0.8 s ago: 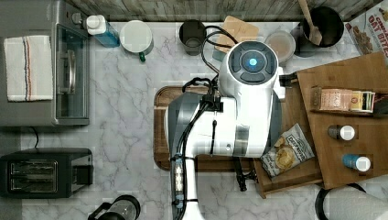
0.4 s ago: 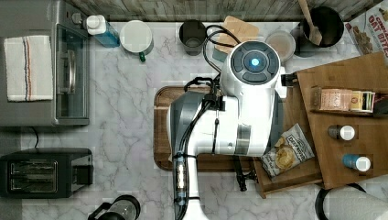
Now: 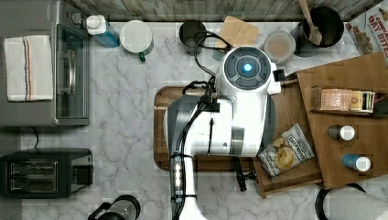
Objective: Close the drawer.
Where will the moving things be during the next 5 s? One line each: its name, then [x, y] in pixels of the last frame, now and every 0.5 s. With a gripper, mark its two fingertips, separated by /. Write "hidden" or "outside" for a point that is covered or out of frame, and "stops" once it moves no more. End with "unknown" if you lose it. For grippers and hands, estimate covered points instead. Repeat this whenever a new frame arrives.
wooden drawer with black handle: [284, 135] [284, 135] [284, 135] [284, 135] [284, 135] [284, 135] [286, 134] [297, 131] [311, 127] [325, 123] [333, 121]
bag of potato chips: [284, 151] [284, 151] [284, 151] [284, 151] [284, 151] [284, 151] [286, 151] [294, 149] hidden hidden hidden
gripper: [231, 98]/[226, 95] [221, 105]/[216, 103] [210, 123]/[205, 122] [210, 134]/[205, 134] [214, 142]/[209, 144] [221, 147]/[217, 148] [230, 146]/[226, 147] [238, 143]/[234, 144] [255, 136]/[251, 137] [281, 129]/[277, 130] [286, 126]/[282, 127]

